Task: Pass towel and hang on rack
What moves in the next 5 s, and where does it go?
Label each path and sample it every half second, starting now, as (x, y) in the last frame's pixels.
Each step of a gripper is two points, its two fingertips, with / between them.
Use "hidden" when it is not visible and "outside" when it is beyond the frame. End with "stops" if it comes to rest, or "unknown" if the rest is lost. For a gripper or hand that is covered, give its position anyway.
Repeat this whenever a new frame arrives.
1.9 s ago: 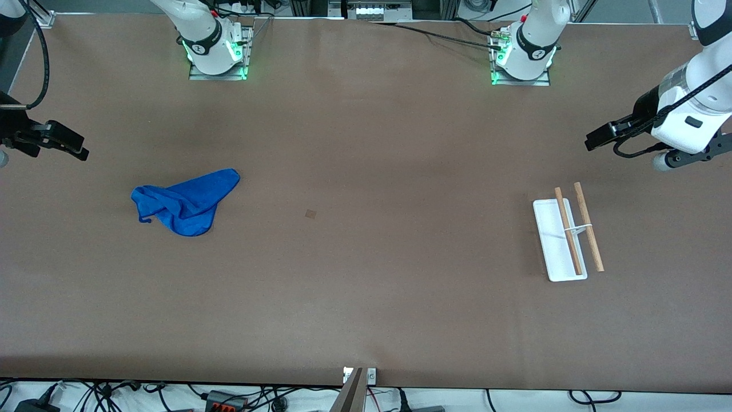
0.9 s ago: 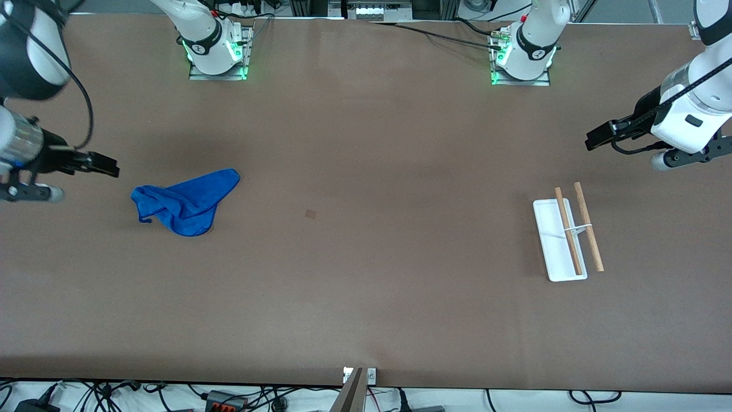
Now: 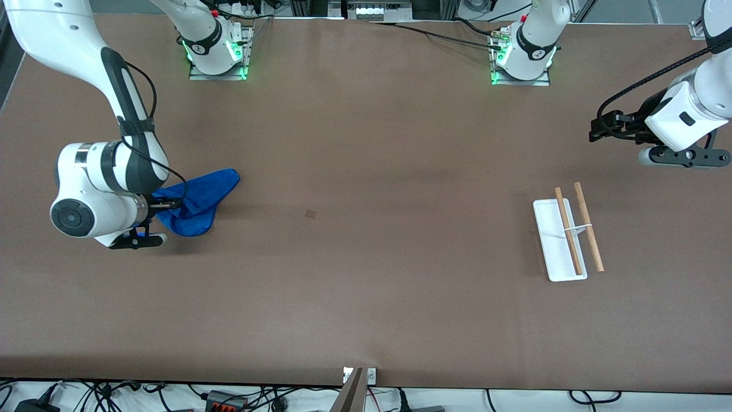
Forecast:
blue towel: (188, 201) (188, 201) (188, 201) (188, 201) (188, 201) (195, 206) (258, 230) (336, 190) (404, 195) (411, 189) (416, 182)
robot's left gripper: (592, 138)/(634, 140) (594, 141)/(636, 143) (594, 143)/(636, 145) (593, 143)/(636, 145) (588, 142)/(631, 145) (582, 141)/(625, 145) (580, 142)/(623, 146) (576, 145)/(618, 149) (576, 150)/(616, 155) (564, 179)/(597, 203) (520, 178)/(531, 215)
robot's right gripper: (150, 202)/(176, 201) (162, 206)/(183, 205) (166, 205)/(186, 204) (171, 203)/(184, 202) (177, 203)/(178, 203) (177, 200)/(178, 200) (235, 186)/(236, 186) (327, 156)/(328, 156) (409, 138)/(410, 137) (433, 133)/(434, 132) (432, 135)/(433, 134)

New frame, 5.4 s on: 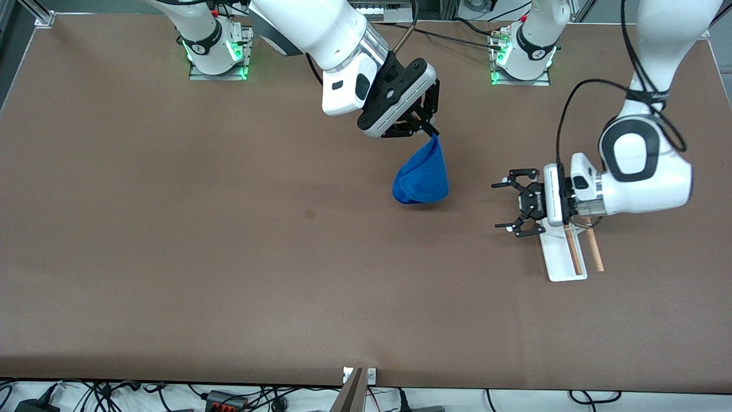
blue towel: (421, 176) (418, 182) (420, 184) (416, 186) (424, 191) (465, 215) (520, 222) (575, 226) (582, 230) (573, 231) (571, 231)
robot's left gripper: (493, 188)/(496, 224) (459, 193)/(460, 226) (430, 190)/(433, 224) (420, 199)/(422, 217) (426, 218)/(427, 219) (460, 219)/(460, 220) (538, 212)/(539, 213) (620, 217)/(620, 218) (627, 231)/(627, 231) (619, 230)/(623, 238) (636, 218)/(652, 247)
robot's right gripper: (434, 135)/(434, 134) (433, 136)/(434, 136) (433, 137)/(434, 136) (434, 137)/(434, 136) (433, 137)/(434, 136) (415, 154)/(430, 142) (283, 205)/(322, 188) (178, 219)/(221, 213) (75, 217)/(122, 222) (19, 195)/(68, 199) (16, 179)/(66, 183)

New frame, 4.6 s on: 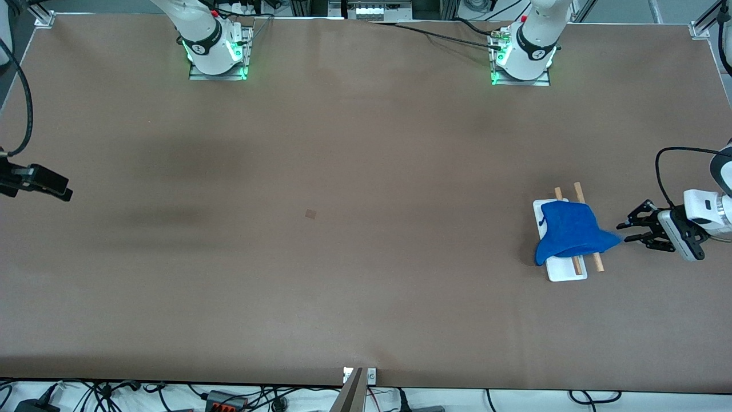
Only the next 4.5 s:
robot's left gripper: (618, 228)/(625, 239) (642, 214)/(658, 245) (661, 182)/(681, 210) (648, 178)/(671, 204) (641, 177)/(664, 204) (642, 178)/(680, 194) (633, 180)/(673, 187) (640, 184)/(682, 191) (660, 165)/(704, 169) (625, 153)/(672, 155)
robot's right gripper: (19, 192)/(68, 196) (17, 178)/(67, 182) (37, 164)/(83, 168) (41, 163)/(87, 166) (40, 156)/(87, 158) stops

